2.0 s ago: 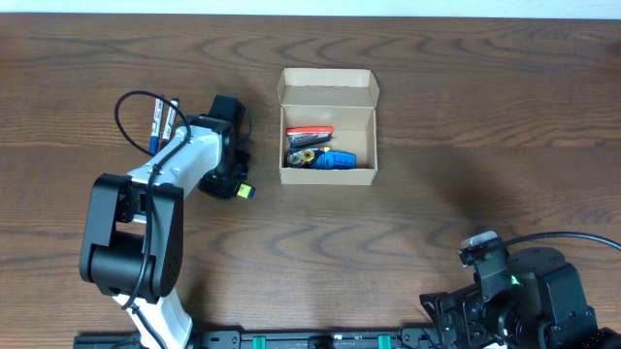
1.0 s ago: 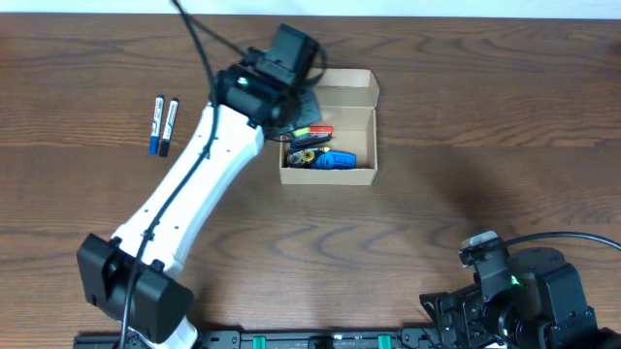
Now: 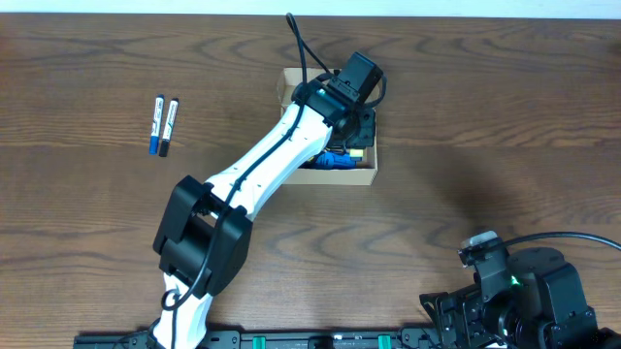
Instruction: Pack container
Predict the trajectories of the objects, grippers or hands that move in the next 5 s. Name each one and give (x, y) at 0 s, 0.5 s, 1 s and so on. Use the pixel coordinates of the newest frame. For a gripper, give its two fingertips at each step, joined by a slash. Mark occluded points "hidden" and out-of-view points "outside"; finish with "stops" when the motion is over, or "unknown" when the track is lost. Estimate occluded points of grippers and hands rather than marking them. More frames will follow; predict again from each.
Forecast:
yellow highlighter: (349, 152) (354, 151) (358, 149) stops
robot's left gripper: (354, 137)/(361, 137) (358, 139)/(371, 139) (344, 152)/(360, 151) (197, 97)/(238, 91) (125, 94)/(181, 96) (147, 105)/(197, 116) (155, 109)/(199, 120) (162, 115)/(202, 125) (166, 118)/(205, 128) stops

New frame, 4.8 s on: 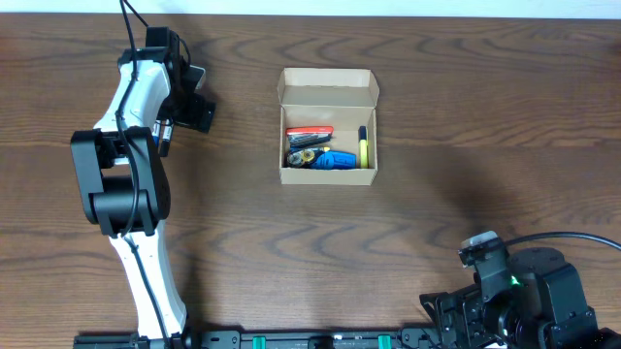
black-capped marker: (169, 127) (177, 131) (188, 136) (202, 132) (235, 117) hidden hidden hidden hidden (309, 143) (309, 143)
robot's left gripper: (169, 118)/(207, 128) (175, 122)/(208, 131) (186, 127)/(197, 129) (194, 142)/(196, 142) (233, 101)/(235, 101) (319, 110)/(321, 112) (332, 134)/(332, 136) (331, 139)/(330, 152) (326, 138)/(327, 152) (223, 64)/(250, 94) (105, 82)/(160, 91)

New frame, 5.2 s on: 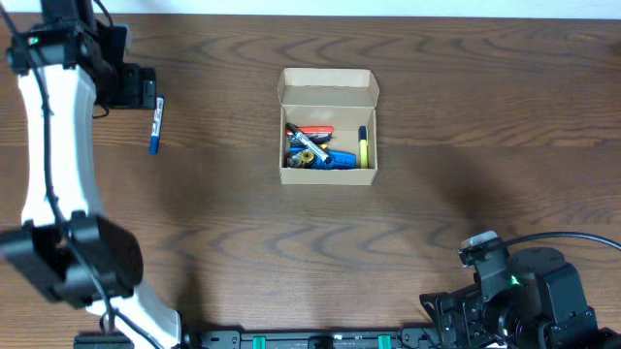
blue-capped marker: (156, 124) (156, 124) (156, 124) (156, 124) (163, 121) (180, 115) (197, 108) (238, 117) (285, 130) (332, 142) (328, 147)
robot's left gripper: (103, 98)/(154, 100) (132, 118)/(174, 118) (143, 120)/(179, 121) (144, 116)/(181, 116) (148, 120)/(181, 121) (165, 125)/(167, 125) (194, 113)/(195, 113) (305, 93)/(306, 95) (329, 144)/(329, 146) (331, 131)/(331, 160) (315, 120)/(321, 133)

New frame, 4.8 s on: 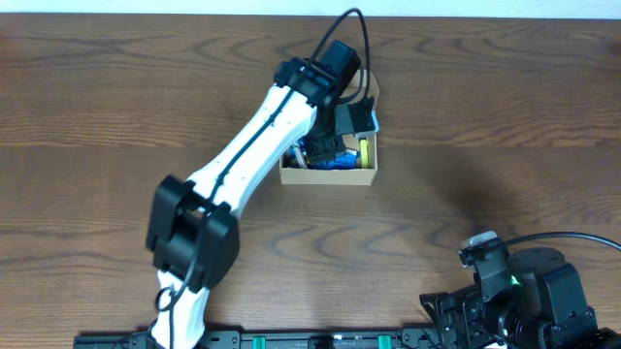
cardboard box with hinged lid: (328, 127) (328, 127) (328, 127) (328, 127) (328, 127) (328, 126) (329, 124) (328, 117) (324, 109) (328, 139) (327, 142)
robot's left gripper: (323, 131)/(330, 157) (283, 104)/(284, 105) (222, 92)/(223, 92) (237, 95)/(238, 95) (256, 90)/(257, 90) (272, 97)/(272, 96) (284, 94)/(285, 93) (287, 92)/(287, 92) (283, 83)/(284, 83) (280, 71)/(281, 71) (281, 108)/(281, 108)
robot's right gripper: (421, 296)/(472, 277) (422, 295)/(473, 277) (414, 288)/(464, 270) (427, 217)/(427, 217) (407, 123)/(407, 123) (380, 113)/(380, 113) (376, 97)/(376, 97) (373, 86)/(373, 86) (367, 76)/(367, 76) (356, 78)/(356, 78) (364, 107)/(364, 107)

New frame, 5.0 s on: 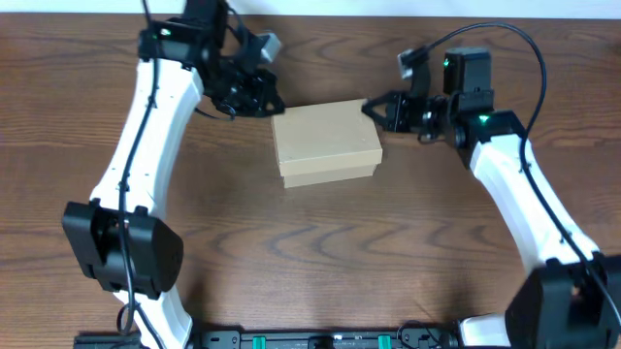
cardboard box with hinged lid: (327, 142) (327, 142) (327, 142) (327, 142) (325, 143) (319, 144) (313, 144) stops
robot's left gripper: (283, 111)/(284, 111) (297, 155)/(297, 155) (293, 163)/(294, 163) (259, 139)/(260, 139) (242, 145)/(243, 145) (240, 144)/(241, 145) (239, 144)/(241, 144) (233, 150)/(234, 150) (206, 205)/(207, 205) (236, 244)/(242, 246) (219, 241)/(262, 255)
robot's right gripper: (364, 111)/(364, 111) (365, 148)/(365, 148) (365, 153)/(365, 153) (407, 149)/(407, 149) (381, 152)/(381, 152) (372, 149)/(372, 149) (366, 140)/(366, 140) (369, 151)/(369, 151) (420, 201)/(420, 201) (451, 282)/(460, 279) (433, 289)/(477, 276)

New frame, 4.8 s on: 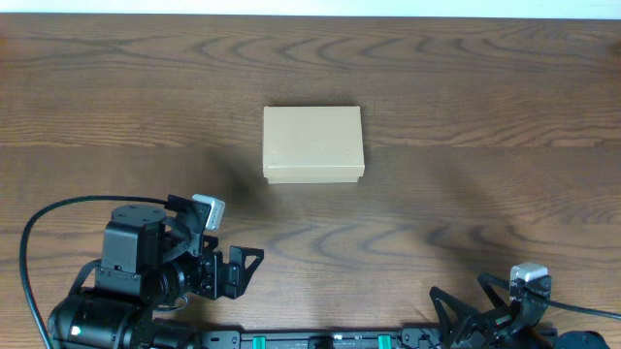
robot's left gripper: (219, 240)/(262, 254) (219, 242)/(261, 255) (191, 222)/(239, 243) (208, 221)/(250, 239) stops
robot's right gripper: (433, 289)/(477, 276) (433, 289)/(477, 276) (432, 288)/(477, 276) (432, 289)/(476, 276) (432, 289)/(476, 276) (432, 289)/(476, 276) (419, 261)/(464, 248) (407, 250)/(452, 239) (390, 235)/(432, 226) stops

